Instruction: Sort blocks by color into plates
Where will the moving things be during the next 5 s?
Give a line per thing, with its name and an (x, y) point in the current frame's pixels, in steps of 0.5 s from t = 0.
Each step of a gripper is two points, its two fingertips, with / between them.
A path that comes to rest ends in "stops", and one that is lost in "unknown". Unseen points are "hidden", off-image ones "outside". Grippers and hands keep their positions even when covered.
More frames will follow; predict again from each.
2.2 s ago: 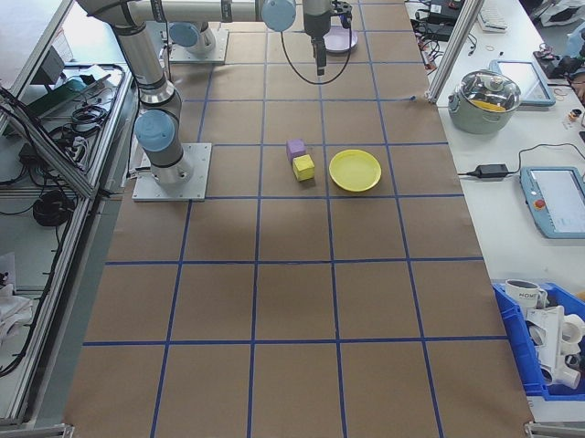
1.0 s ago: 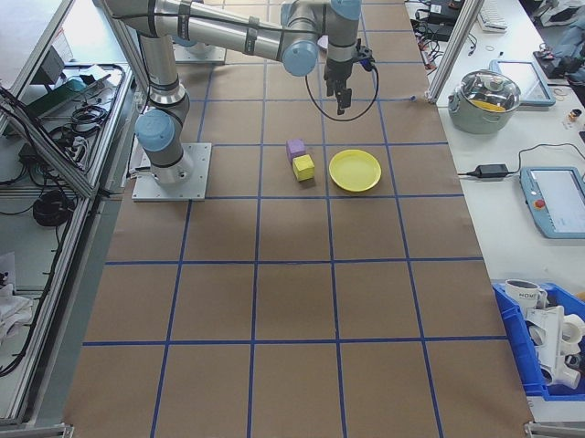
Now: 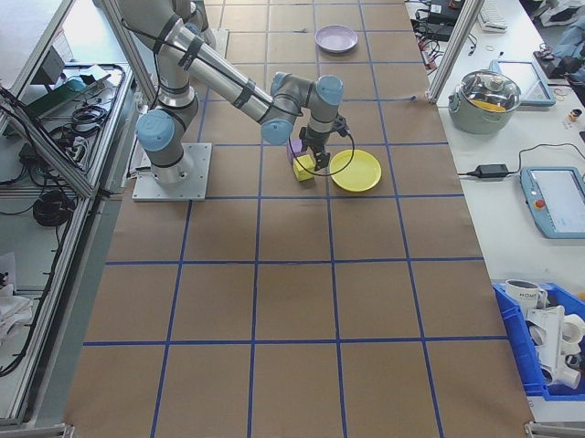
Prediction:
yellow block: (303, 167) (304, 168) (306, 169) (321, 164) (335, 159) (345, 157) (346, 160) stops
robot's right gripper: (305, 153)/(316, 170) (305, 166)/(308, 171) (306, 168)/(308, 172) (327, 148)/(329, 152) (344, 148)/(348, 156) (343, 148)/(350, 160) (343, 144)/(353, 161) (337, 138)/(346, 156) (302, 138)/(310, 157) (297, 139)/(304, 157) (299, 135)/(307, 153)

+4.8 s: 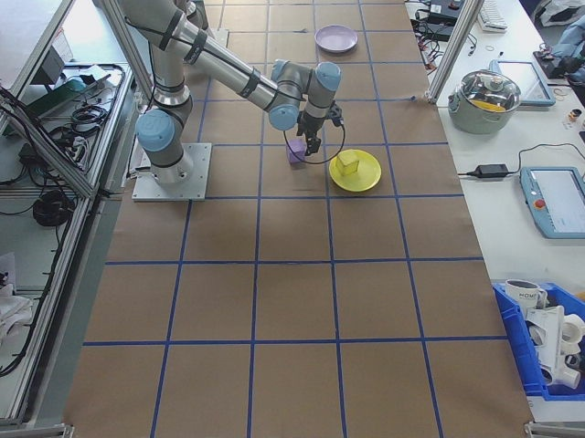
purple block: (296, 151) (296, 151) (297, 147) (299, 139) (297, 102) (297, 77) (299, 73) stops
robot's left gripper: outside outside outside outside outside outside outside outside outside/(317, 7) (315, 23)/(313, 35) (313, 41)/(310, 53)
robot's right gripper: (300, 136)/(308, 155) (295, 136)/(303, 155) (292, 150)/(294, 155) (295, 143)/(296, 147) (298, 103)/(299, 106) (293, 74)/(295, 81) (297, 61)/(302, 75) (310, 55)/(315, 70) (318, 52)/(322, 69) (315, 44)/(316, 63) (305, 40)/(307, 59)

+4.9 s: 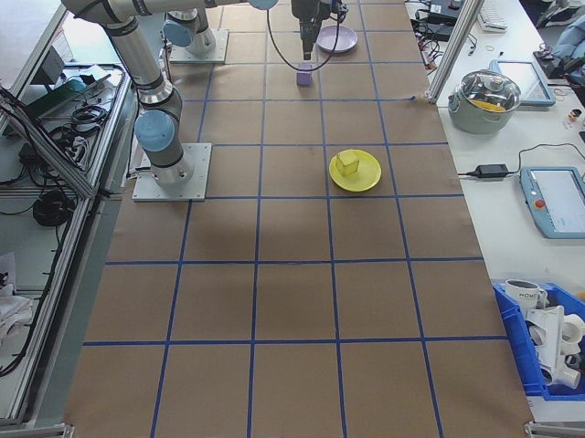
purple block: (303, 74) (303, 74) (303, 74) (307, 68) (313, 57) (319, 47) (326, 41) (333, 38) (340, 36) (342, 36) (345, 37)
robot's left gripper: (314, 38)/(311, 50) (307, 53)/(306, 65) (308, 65)/(306, 77) (308, 72)/(307, 80) (309, 74)/(309, 74) (317, 59)/(317, 59) (340, 18)/(340, 18) (346, 23)/(346, 23) (345, 18)/(343, 30) (345, 7)/(344, 19) outside

